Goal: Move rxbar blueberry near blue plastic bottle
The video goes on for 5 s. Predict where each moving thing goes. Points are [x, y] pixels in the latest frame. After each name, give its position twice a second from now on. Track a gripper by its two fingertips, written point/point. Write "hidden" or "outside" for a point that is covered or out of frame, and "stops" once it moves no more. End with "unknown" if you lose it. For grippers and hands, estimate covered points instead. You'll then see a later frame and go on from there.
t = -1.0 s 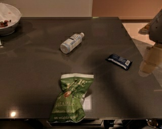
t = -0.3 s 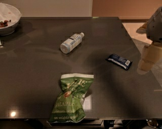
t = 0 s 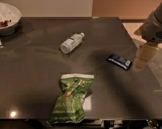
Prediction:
dark blue rxbar blueberry: [119, 62] [119, 62] [119, 62] [119, 62] [119, 62] [119, 62] [118, 60] [116, 58] [110, 53] [103, 48] [95, 44]
robot gripper: [136, 70]/[135, 33] [129, 67]/[132, 37] [123, 66]/[128, 41] [121, 67]/[126, 47] [119, 69]/[125, 51] [119, 68]/[123, 54] [118, 65]/[121, 55] [117, 62]/[120, 54] [113, 56]/[114, 49] [105, 51]/[106, 44] [97, 48]/[98, 41]

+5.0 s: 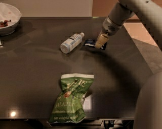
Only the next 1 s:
dark blue rxbar blueberry: [95, 44] [90, 45] [87, 47]
robot gripper: [97, 48]/[98, 41] [92, 48]/[93, 41] [88, 50]/[90, 43]

